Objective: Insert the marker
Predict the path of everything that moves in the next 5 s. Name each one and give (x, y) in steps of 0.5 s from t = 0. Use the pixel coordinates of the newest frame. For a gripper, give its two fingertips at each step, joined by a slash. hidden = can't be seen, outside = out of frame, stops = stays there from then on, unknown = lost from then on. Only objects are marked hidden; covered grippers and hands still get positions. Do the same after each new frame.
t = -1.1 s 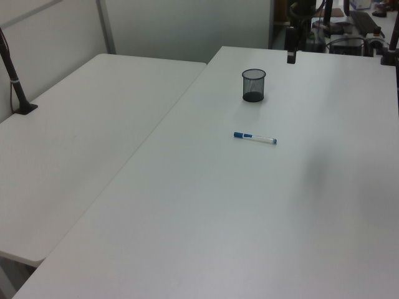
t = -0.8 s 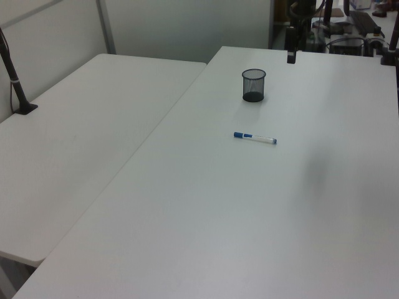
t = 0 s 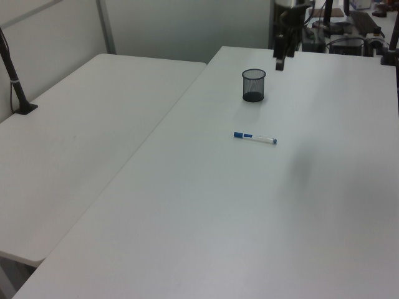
blue and white marker: (255, 138) (255, 138) (255, 138) (255, 138) (253, 138) (248, 131) (243, 103) (244, 71) (247, 59) (249, 62) (249, 73)
gripper: (290, 56)/(280, 68) (268, 89)/(258, 102) (253, 112)/(245, 123) (248, 125)/(242, 134) (244, 136)/(241, 140) (238, 131)/(236, 134) (233, 95)/(231, 97) (236, 55)/(233, 57) (241, 47)/(238, 49) (243, 54)/(241, 55) (243, 53)/(237, 57)

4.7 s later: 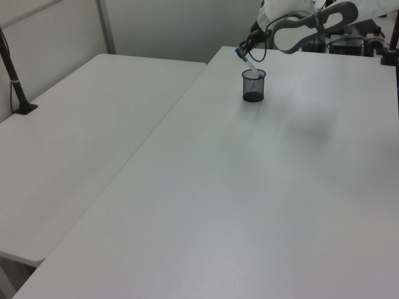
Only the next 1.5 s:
blue and white marker: (249, 64) (249, 79) stops
gripper: (243, 54)/(240, 56) (243, 53)/(233, 58) (234, 64)/(221, 73) (247, 72)/(237, 85)

